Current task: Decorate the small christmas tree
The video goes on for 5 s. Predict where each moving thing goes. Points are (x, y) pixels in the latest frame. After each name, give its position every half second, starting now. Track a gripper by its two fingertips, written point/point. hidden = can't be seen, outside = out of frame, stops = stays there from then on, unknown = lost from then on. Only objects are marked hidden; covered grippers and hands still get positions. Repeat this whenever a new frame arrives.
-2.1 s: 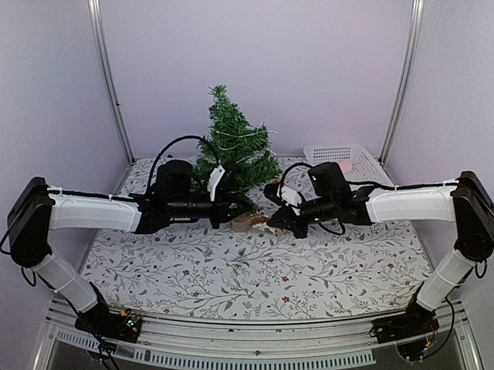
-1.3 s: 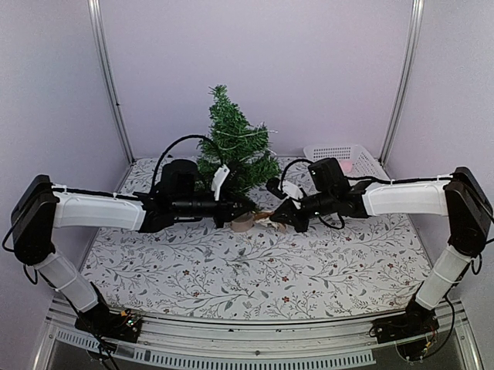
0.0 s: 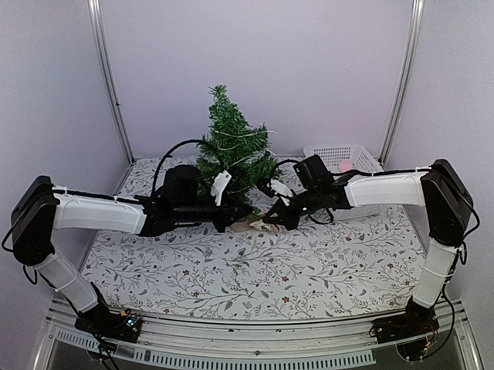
white and brown snowman ornament: (264, 224) (262, 229) (250, 234) (254, 234) (257, 235) (252, 236) (253, 236) (256, 235) (268, 226) (274, 217) (285, 213)
robot's left gripper: (251, 211)/(251, 211) (243, 207)/(244, 208) (229, 207)/(235, 213) (180, 187)/(186, 186) (192, 215)/(197, 213) (213, 215)/(216, 213) (222, 210)/(225, 208) (228, 213)/(230, 212) (229, 218)/(230, 217) (233, 223)/(234, 222) (225, 228)/(227, 227)
robot's right gripper: (265, 219)/(266, 219) (267, 225)/(268, 222) (267, 230)/(272, 219) (271, 222)/(280, 215) (280, 217)/(287, 215) (273, 219)/(277, 219) (263, 216)/(265, 216) (256, 216)/(258, 216) (253, 211)/(255, 211) (253, 205)/(256, 205) (272, 178)/(279, 179)

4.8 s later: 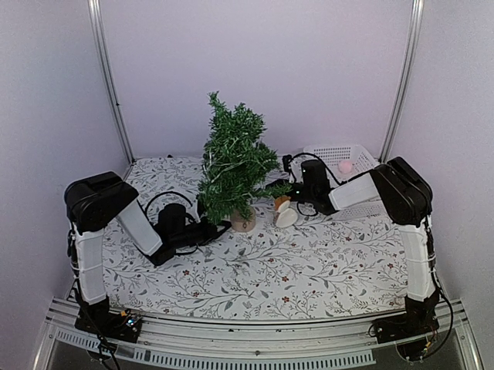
white and brown snowman ornament: (285, 213) (284, 213) (283, 212) (281, 211) (277, 208) (275, 205) (273, 204) (271, 202) (269, 191) (267, 189) (267, 188)
robot's left gripper: (229, 225)/(231, 225) (220, 223)/(222, 222) (207, 214)/(210, 212) (189, 204)/(192, 202) (184, 205)/(188, 203) (183, 205)/(186, 202) (180, 207)/(183, 204) (178, 207)/(181, 205) (180, 210)/(184, 207) (183, 207)/(187, 204) (180, 204)/(184, 201)
robot's right gripper: (266, 188)/(271, 188) (288, 186)/(296, 188) (285, 201)/(293, 203) (262, 211)/(269, 214) (252, 211)/(259, 215) (264, 215)/(272, 219) (250, 213)/(258, 220) (244, 215)/(251, 223) (248, 208)/(251, 211) (251, 206)/(256, 209) (271, 187)/(280, 191)

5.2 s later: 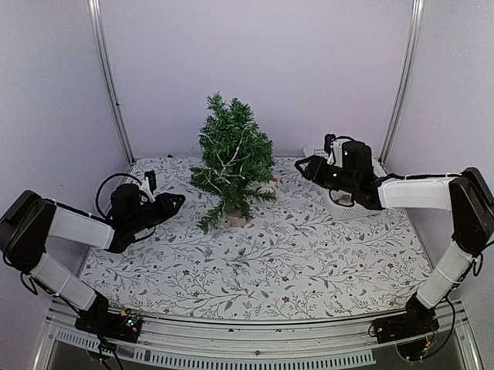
pink pom-pom ornament: hidden (345, 166) (345, 166) (345, 166) (346, 168) (330, 176) (313, 184) (297, 195) (285, 211) (279, 220) (288, 197)
robot's left gripper: (180, 201)/(184, 198) (179, 193)/(183, 190) (183, 192)/(187, 189) (185, 193)/(189, 190) (185, 193)/(190, 190) (183, 189)/(187, 186) (173, 182)/(179, 180) (196, 198)/(201, 205) (244, 215)/(247, 227) (257, 218)/(260, 231) (257, 218)/(261, 237)
robot's right gripper: (297, 164)/(307, 169) (341, 168)/(354, 172) (340, 165)/(356, 167) (344, 153)/(358, 156) (344, 165)/(354, 168) (346, 172)/(350, 173) (333, 161)/(336, 161) (291, 211)/(292, 205) (281, 216)/(280, 210) (275, 225)/(273, 221) (287, 201)/(283, 199)

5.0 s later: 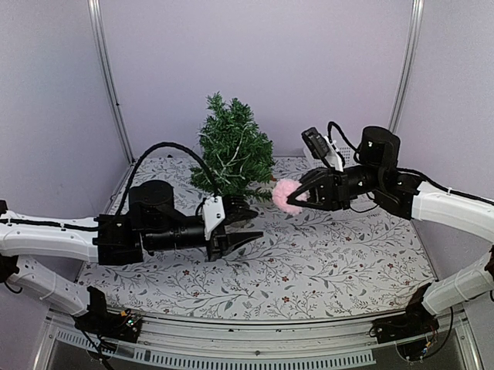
pink pom-pom ornament: (289, 196) (291, 194) (292, 195) (297, 194) (292, 196) (277, 194) (264, 192) (260, 200) (259, 202) stops
robot's left gripper: (257, 216)/(262, 235) (268, 208)/(274, 227) (278, 210)/(280, 216) (259, 205)/(259, 206) (246, 202)/(246, 202) (230, 203)/(230, 203) (211, 201)/(211, 201) (221, 226)/(221, 226) (253, 216)/(253, 216) (258, 195)/(258, 195) (242, 190)/(242, 190)
robot's right gripper: (287, 200)/(284, 198) (290, 198)/(286, 196) (292, 199)/(287, 197) (298, 197)/(294, 195) (291, 201)/(290, 199) (270, 193)/(271, 192) (259, 196)/(261, 195) (256, 204)/(258, 202) stops

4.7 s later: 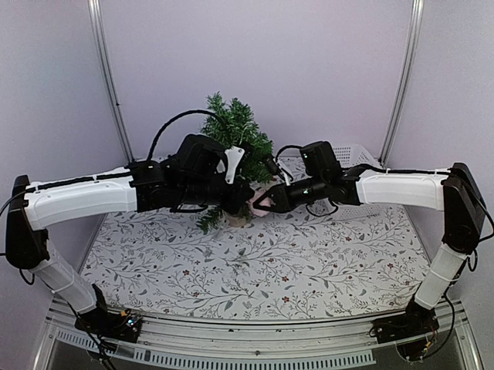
pink pom-pom ornament: (259, 203) (259, 203) (259, 203) (260, 204) (257, 213) (255, 219) stops
robot's left gripper: (252, 194)/(252, 194) (235, 191)/(235, 191) (222, 204)/(222, 204) (215, 209)/(215, 209) (223, 213)/(223, 213) (210, 206)/(224, 212) (180, 188)/(197, 187) (188, 189)/(205, 188) (196, 186)/(212, 185) (194, 185)/(211, 184) (189, 181)/(205, 181)
robot's right gripper: (255, 206)/(258, 205) (255, 206)/(258, 205) (255, 206)/(258, 205) (256, 206)/(259, 205) (255, 210)/(259, 208) (265, 199)/(275, 195) (333, 155)/(346, 159) (356, 204)/(371, 203) (367, 207)/(382, 204) (371, 198)/(371, 198) (361, 170)/(361, 170)

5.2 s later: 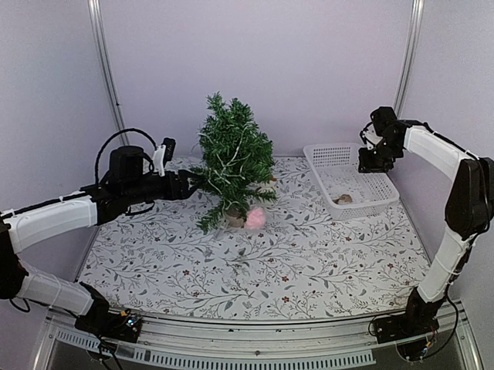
white cotton boll ornament: hidden hidden hidden (344, 163) (281, 163) (265, 171) (253, 172) (210, 154) (189, 133) (199, 126) (208, 133)
robot's left gripper: (187, 180)/(203, 180) (184, 179)/(200, 178) (187, 183)/(203, 183) (183, 165)/(197, 170) (236, 168)/(243, 189) (246, 165)/(252, 178) (256, 176)/(257, 177) (204, 154)/(204, 154) (191, 141)/(191, 141) (193, 127)/(193, 127) (207, 143)/(207, 143)
robot's right gripper: (360, 171)/(368, 170) (367, 200)/(379, 198) (370, 201)/(371, 201) (350, 156)/(352, 156) (290, 160)/(289, 160) (274, 170)/(272, 170) (265, 174)/(263, 174) (277, 157)/(266, 155) (282, 145)/(279, 145) (287, 141)/(285, 142) (291, 140)/(289, 142)

